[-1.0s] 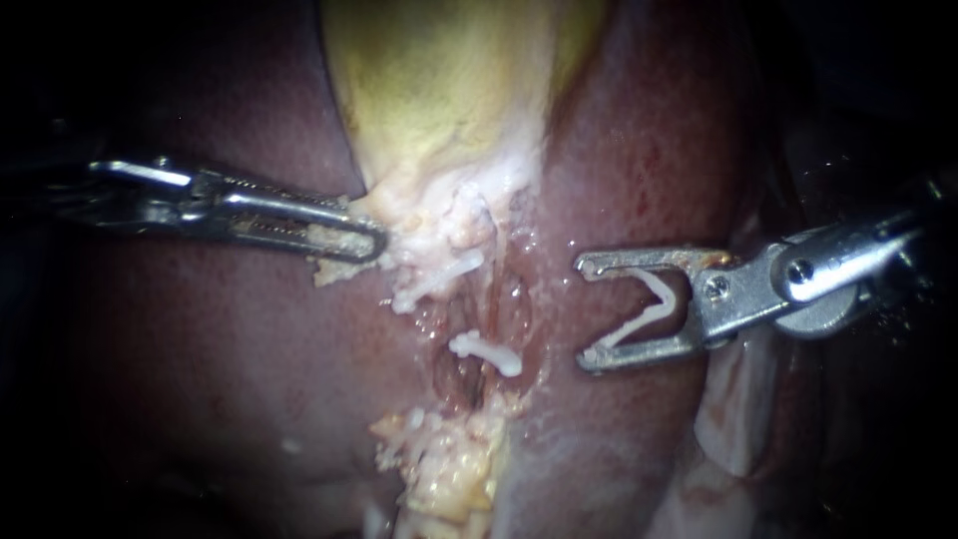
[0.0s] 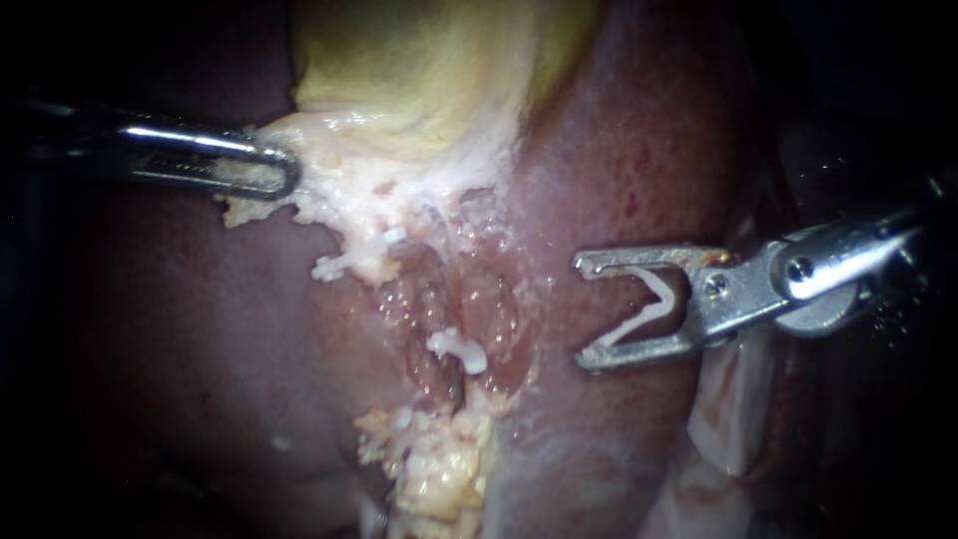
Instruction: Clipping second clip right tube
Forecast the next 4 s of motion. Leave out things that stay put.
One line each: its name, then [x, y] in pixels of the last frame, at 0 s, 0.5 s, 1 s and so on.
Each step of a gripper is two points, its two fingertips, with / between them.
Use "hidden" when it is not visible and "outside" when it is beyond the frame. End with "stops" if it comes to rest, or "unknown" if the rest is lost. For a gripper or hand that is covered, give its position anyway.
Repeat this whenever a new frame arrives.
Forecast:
white surgical clip: [635, 308] [593, 307] [546, 313] [519, 319] [491, 325] [468, 330] [464, 334] [461, 337] [458, 340]
right gripper: [575, 262]/[578, 361] [540, 266]/[530, 356] [503, 279]/[485, 359] [475, 285]/[461, 365] [447, 292]/[437, 370] [424, 301]/[417, 373] [416, 314]/[412, 367] [409, 326]/[407, 361] [403, 337]/[403, 356]

